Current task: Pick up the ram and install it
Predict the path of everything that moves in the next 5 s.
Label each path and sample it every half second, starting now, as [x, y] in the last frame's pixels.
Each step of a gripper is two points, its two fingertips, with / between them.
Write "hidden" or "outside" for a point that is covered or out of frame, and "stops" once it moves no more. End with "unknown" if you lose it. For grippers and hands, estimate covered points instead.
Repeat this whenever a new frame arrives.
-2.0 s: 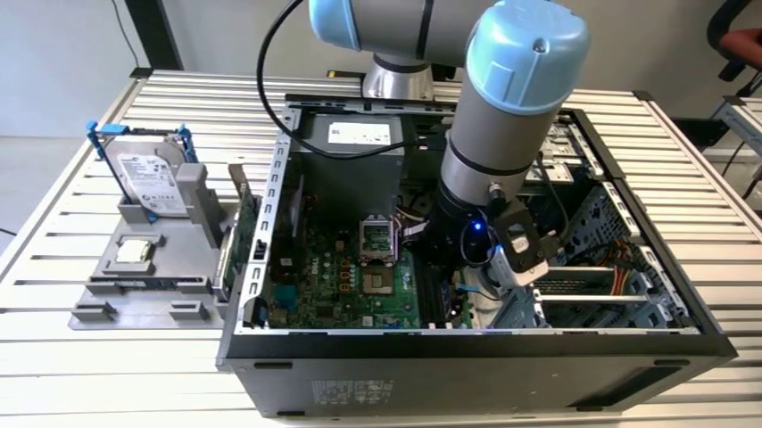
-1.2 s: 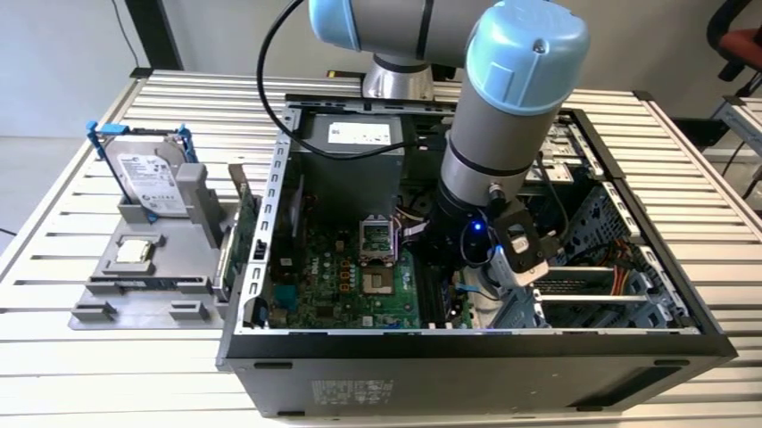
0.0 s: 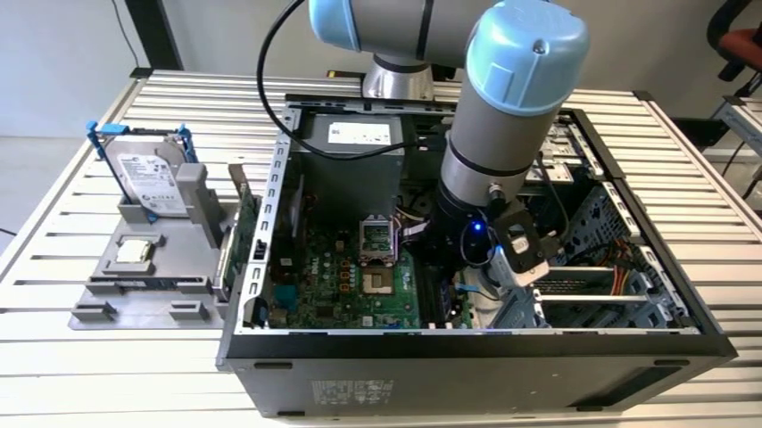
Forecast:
gripper: [478, 273]/[413, 270] [479, 269]/[414, 267] [484, 259]/[416, 256] [489, 250]/[419, 247] [490, 249]/[419, 245] [452, 252]/[452, 252] stops

